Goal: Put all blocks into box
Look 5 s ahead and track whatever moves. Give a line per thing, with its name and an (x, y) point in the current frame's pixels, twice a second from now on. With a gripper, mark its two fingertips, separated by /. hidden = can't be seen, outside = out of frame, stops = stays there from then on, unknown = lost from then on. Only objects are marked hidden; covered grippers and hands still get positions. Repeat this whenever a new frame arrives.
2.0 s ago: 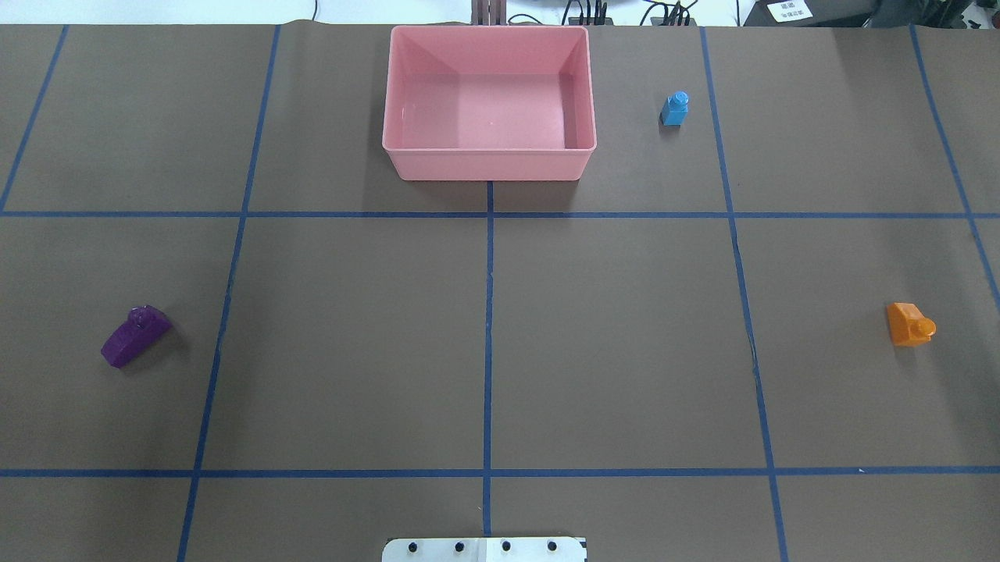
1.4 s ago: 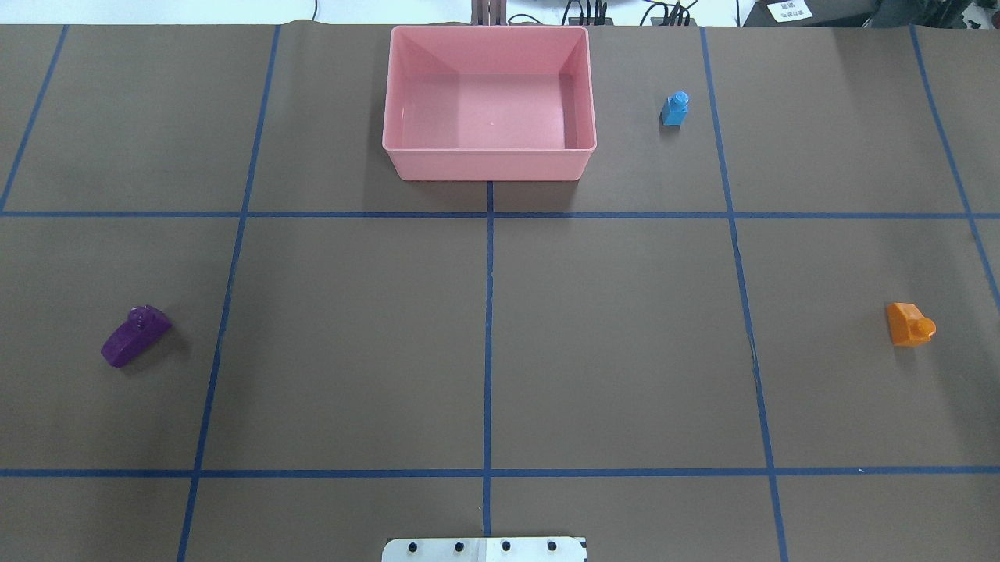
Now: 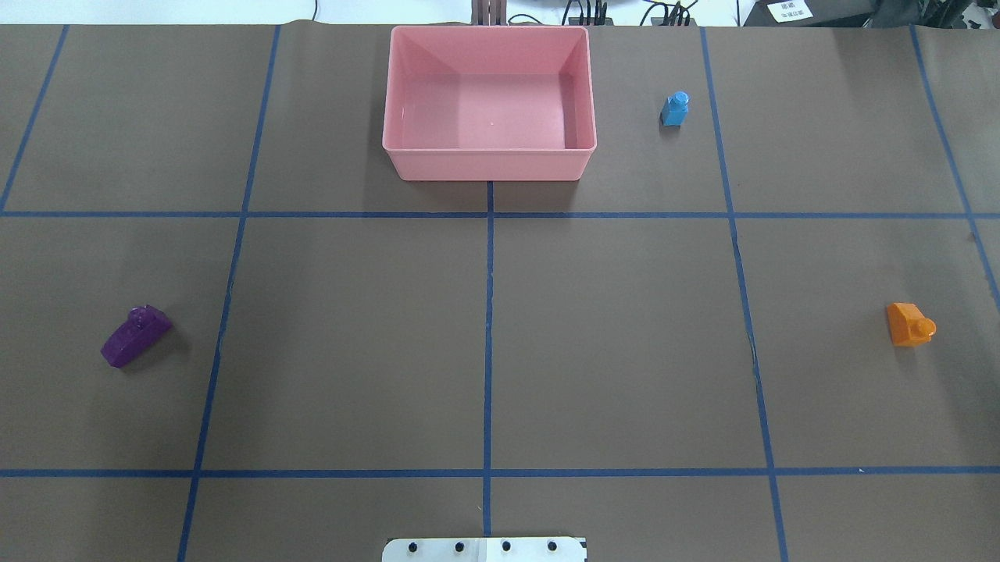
long blue block: hidden hidden hidden hidden hidden hidden hidden hidden hidden (56, 556) (148, 430)
robot's left gripper: outside outside outside outside outside outside outside outside outside outside (148, 424)/(160, 439)

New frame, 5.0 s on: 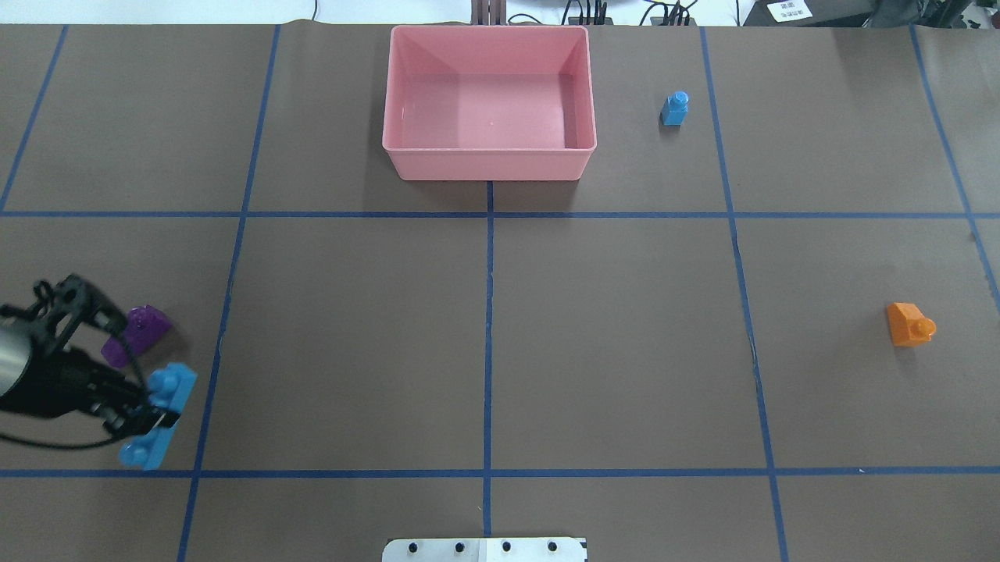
long blue block: (158, 417) (288, 259) (367, 142) (394, 98) (414, 73) (430, 84) (434, 114) stops
green block: hidden hidden hidden hidden hidden hidden hidden (884, 144) (744, 116) (601, 99) (517, 104)
robot's left gripper: (158, 409)/(171, 424) (290, 244)/(308, 254) (370, 115)/(391, 121) (390, 76)/(411, 81) (409, 51)/(429, 56) (409, 43)/(444, 50) (385, 7)/(441, 16) (318, 48)/(369, 63) (202, 130)/(244, 155) (136, 175)/(175, 207) (100, 226)/(136, 262)
robot's right gripper: outside outside outside outside outside outside outside (963, 172)/(983, 178) (718, 108)/(740, 116) (569, 82)/(588, 92) (513, 83)/(533, 95)

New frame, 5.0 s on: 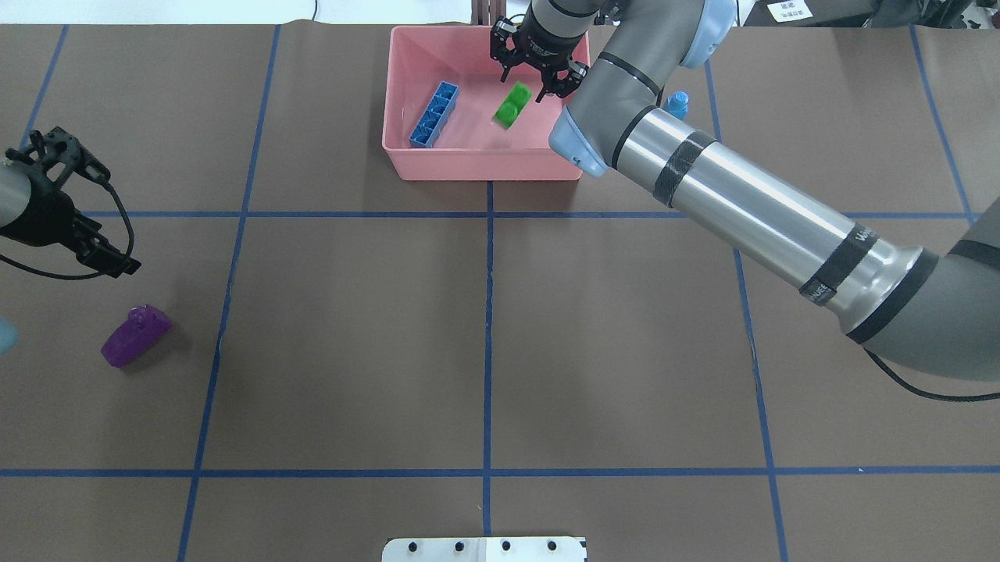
green block: (511, 105) (504, 126) stops
purple block: (136, 336) (136, 336) (143, 335) (150, 334) (246, 224) (331, 133) (376, 80) (399, 63) (424, 54) (456, 68) (494, 101)
orange block: hidden hidden hidden (909, 325) (909, 325) (909, 325) (909, 326) (896, 310) (867, 275) (771, 193) (622, 75)
robot's left gripper: (101, 232)/(137, 267) (118, 281)/(152, 318) (125, 308)/(158, 345) (159, 318)/(171, 332) (237, 212)/(254, 223) (337, 114)/(358, 120) (372, 61)/(394, 65) (400, 38)/(423, 41) (417, 20)/(438, 23) (421, 29)/(464, 36) (387, 15)/(444, 21)
robot's right gripper: (509, 81)/(535, 96) (490, 68)/(540, 98) (517, 53)/(567, 85) (697, 103)/(745, 130) (817, 206)/(867, 224) (861, 285)/(914, 293) (877, 320)/(931, 325) (883, 327)/(914, 330) (878, 307)/(900, 310) (750, 176)/(773, 180) (606, 67)/(627, 75)

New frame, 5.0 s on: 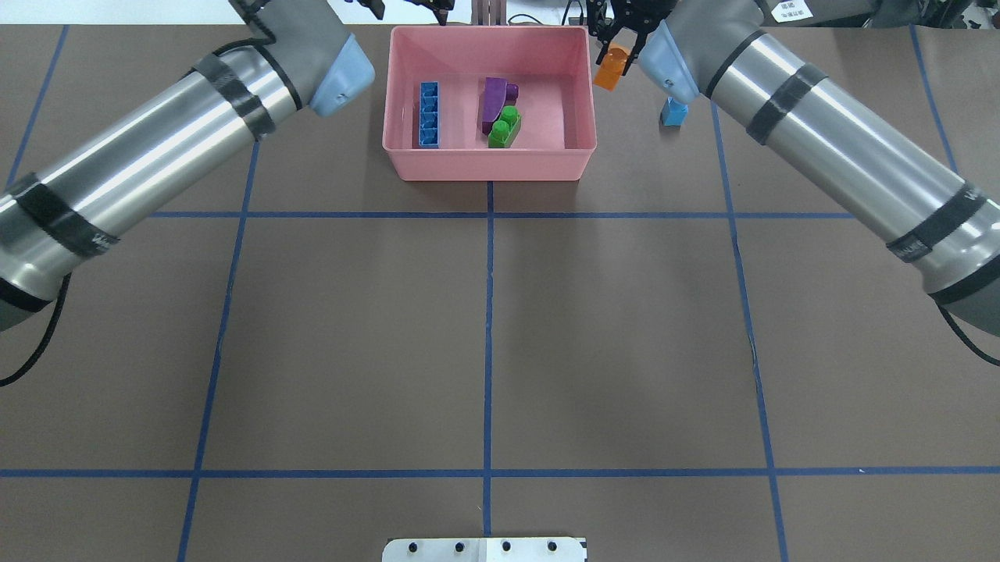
orange block: (611, 66) (544, 97) stops
small blue block: (675, 109) hidden hidden (675, 109) (675, 108) (677, 103) (678, 98) (625, 105) (572, 112) (520, 119) (520, 119)
robot's left gripper: (380, 15)/(436, 21) (223, 27)/(277, 35) (46, 8)/(102, 28) (12, 20)/(69, 42) (11, 21)/(68, 43) outside/(53, 79) outside outside outside outside outside
robot's right gripper: (599, 64)/(620, 73) (524, 47)/(562, 67) (572, 30)/(623, 54) (646, 63)/(697, 76) (643, 104)/(693, 111) (650, 115)/(690, 119) (665, 107)/(683, 109) (635, 35)/(656, 39) (539, 46)/(560, 53) (536, 39)/(590, 62) (772, 107)/(834, 119)

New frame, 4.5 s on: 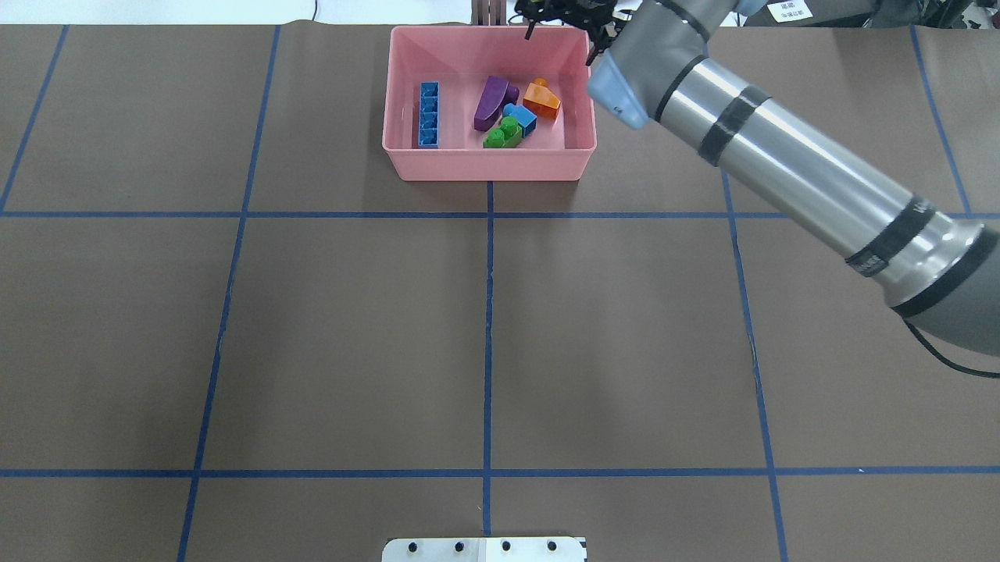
robot's right gripper: (534, 39)/(588, 62) (768, 106)/(829, 117) outside outside outside outside outside outside outside outside outside

